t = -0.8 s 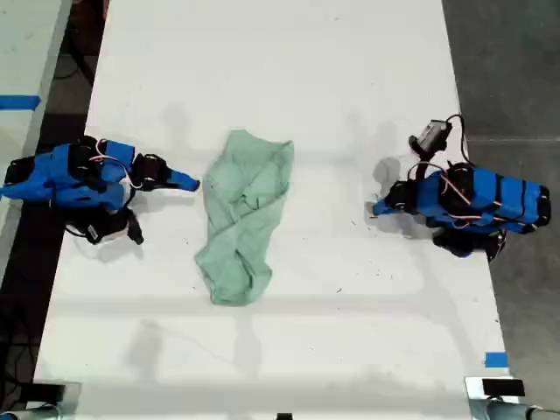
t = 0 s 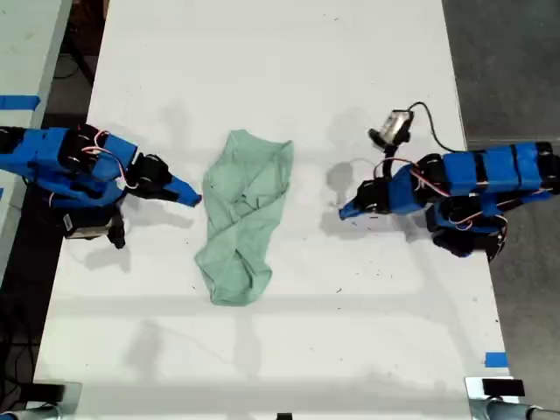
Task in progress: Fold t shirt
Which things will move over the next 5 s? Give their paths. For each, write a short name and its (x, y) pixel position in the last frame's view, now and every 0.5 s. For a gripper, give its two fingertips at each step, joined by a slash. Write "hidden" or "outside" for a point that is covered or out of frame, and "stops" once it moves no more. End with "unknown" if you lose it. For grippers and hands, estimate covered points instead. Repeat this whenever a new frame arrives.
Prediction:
light green t-shirt: (244, 213) (244, 213) (244, 213) (246, 216) (248, 220) stops
robot's left gripper: (202, 204)/(202, 204) (191, 263)/(202, 262) (207, 282)/(220, 284) (225, 306)/(226, 306) (230, 309)/(231, 309) (264, 196)/(265, 196) (251, 168)/(271, 171) (200, 152)/(201, 151) (191, 219)/(191, 219) (194, 188)/(196, 187) (194, 191)/(194, 191)
robot's right gripper: (346, 213)/(346, 212) (288, 257)/(266, 264) (266, 262)/(245, 270) (267, 279)/(264, 280) (257, 283)/(255, 284) (269, 206)/(266, 207) (309, 193)/(286, 191) (365, 181)/(362, 181) (380, 216)/(378, 216) (380, 212)/(378, 211) (380, 211)/(379, 210)

